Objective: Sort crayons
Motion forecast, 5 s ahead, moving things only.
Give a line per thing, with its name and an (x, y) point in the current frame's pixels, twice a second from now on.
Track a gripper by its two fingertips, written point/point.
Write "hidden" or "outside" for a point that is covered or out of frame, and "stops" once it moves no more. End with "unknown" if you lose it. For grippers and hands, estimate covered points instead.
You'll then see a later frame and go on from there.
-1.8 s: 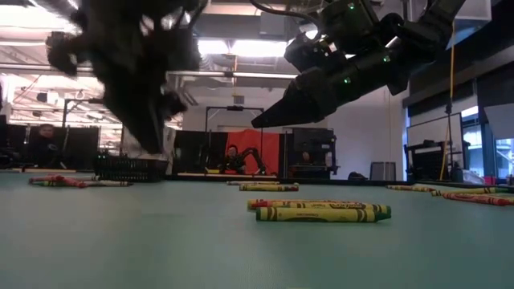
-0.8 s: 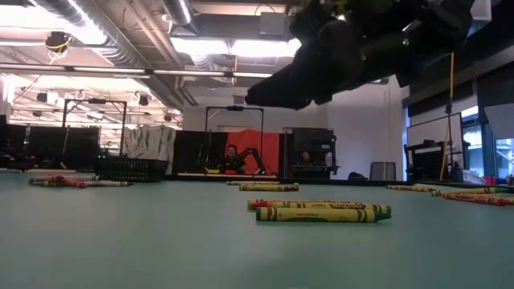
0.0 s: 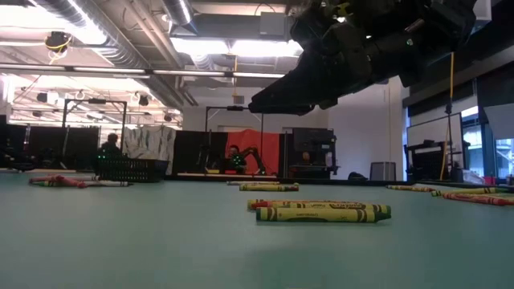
yellow crayon: (407, 188) (407, 188) (407, 188) (407, 188) (407, 188) (407, 188) (405, 188) (393, 174) (363, 141) (325, 112) (288, 83)
robot's left gripper: outside outside (173, 94)/(166, 82) (206, 101)/(203, 94) (222, 104)/(221, 99) (227, 103)/(227, 98) (227, 103)/(227, 98) (227, 103)/(227, 98) (234, 100)/(235, 94) (273, 84)/(276, 73) (280, 73)/(285, 62)
robot's right gripper: (253, 102)/(250, 109) (276, 94)/(275, 101) (351, 127)/(355, 128) (389, 163)/(397, 162) (403, 180)/(412, 178) (408, 192)/(417, 190) (411, 192)/(412, 192) (406, 180)/(406, 180) (362, 141)/(362, 142) (314, 87)/(313, 87) (285, 80)/(284, 81)

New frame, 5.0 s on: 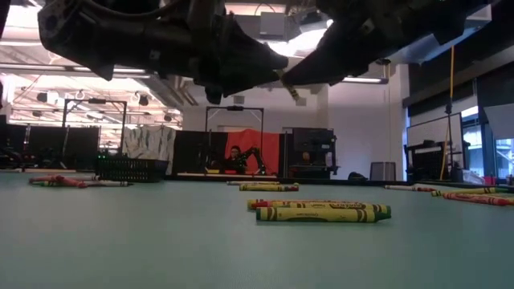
yellow crayon: (288, 83) (278, 83) (256, 83) (204, 106) (151, 129) hidden hidden hidden hidden hidden hidden
robot's left gripper: (280, 73)/(285, 62) (281, 63)/(281, 63) (260, 68)/(260, 67) (184, 111)/(184, 111) (149, 129)/(149, 129) (134, 139)/(135, 140) (153, 127)/(157, 129) (189, 104)/(190, 99) (184, 94)/(183, 88) (188, 119)/(186, 115) (216, 98)/(216, 95)
robot's right gripper: (285, 80)/(284, 81) (275, 79)/(275, 80) (298, 71)/(294, 75) (330, 100)/(326, 102) (325, 101)/(322, 104) (325, 100)/(322, 104) (326, 101)/(322, 104) (325, 112)/(322, 111) (328, 144)/(328, 142) (352, 159)/(354, 157) (377, 156)/(381, 155)

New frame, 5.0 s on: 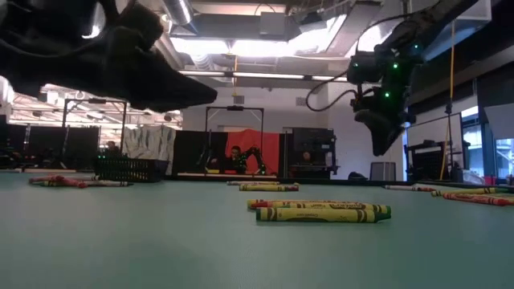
gray-wrapped crayon: (403, 187) (403, 187) (403, 187) (402, 187) (393, 180) (347, 146) (310, 109) (286, 89) (267, 82) (246, 81) (215, 108)
robot's left gripper: (216, 98)/(216, 95) (223, 108)/(224, 105) (222, 107)/(223, 104) (222, 107)/(223, 104) (222, 107)/(223, 104) (231, 101)/(234, 95) (253, 103)/(258, 99) (257, 96)/(262, 87) (263, 80)/(266, 71) (262, 81)/(262, 80) (213, 106)/(213, 106)
robot's right gripper: (377, 156)/(381, 155) (381, 175)/(386, 174) (381, 187)/(386, 186) (387, 195)/(390, 195) (384, 185)/(384, 185) (342, 139)/(342, 139) (294, 100)/(294, 100) (268, 63)/(268, 64) (242, 55)/(242, 56) (245, 51)/(244, 55) (297, 60)/(277, 74)

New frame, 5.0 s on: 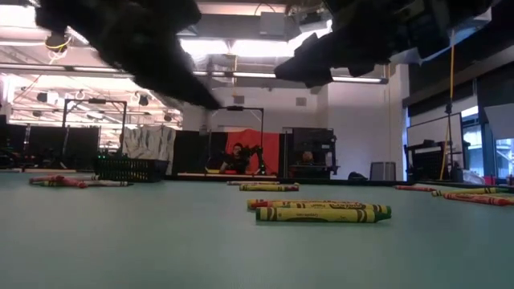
robot's left gripper: (213, 106)/(213, 106) (25, 38)/(22, 36) outside outside outside (126, 49)/(112, 35) (199, 81)/(195, 74) (224, 97)/(224, 94) (221, 110)/(221, 107) stops
robot's right gripper: (297, 60)/(277, 74) (288, 38)/(268, 53) (291, 38)/(270, 54) (289, 58)/(267, 75) (277, 46)/(260, 65) (292, 72)/(289, 82) (347, 127)/(350, 127) (387, 150)/(395, 149) (398, 170)/(408, 169) (403, 188)/(412, 185) (407, 191)/(412, 189)

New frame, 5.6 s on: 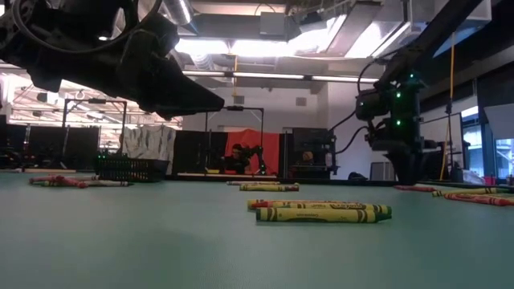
red crayon: (416, 189) (415, 189) (413, 189) (408, 189) (400, 189) (394, 189) (389, 189) (407, 167) (456, 124) (511, 97) hidden
robot's right gripper: (404, 185)/(411, 184) (408, 187)/(418, 185) (411, 190)/(417, 188) (411, 190)/(413, 189) (404, 189)/(404, 189) (384, 190)/(388, 190) (389, 198)/(390, 198) (403, 170)/(403, 170) (451, 123)/(451, 124) outside outside

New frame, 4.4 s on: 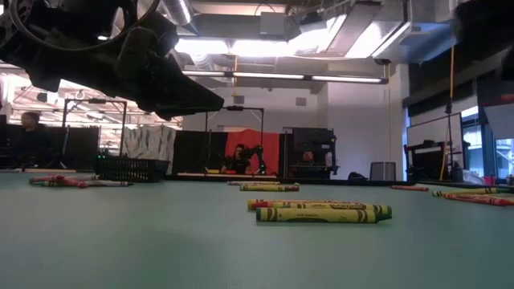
robot's left gripper: (222, 106)/(222, 103) (221, 107)/(221, 103) (219, 105)/(219, 101) (222, 97)/(221, 92) (222, 97)/(221, 92) (222, 97)/(222, 93) (222, 98)/(221, 93) stops
robot's right gripper: outside outside outside outside (449, 134)/(457, 135) (408, 143)/(419, 144) (395, 162)/(406, 161) (396, 181)/(406, 179) (399, 186)/(408, 183) (397, 186)/(406, 184) (389, 171)/(399, 170)

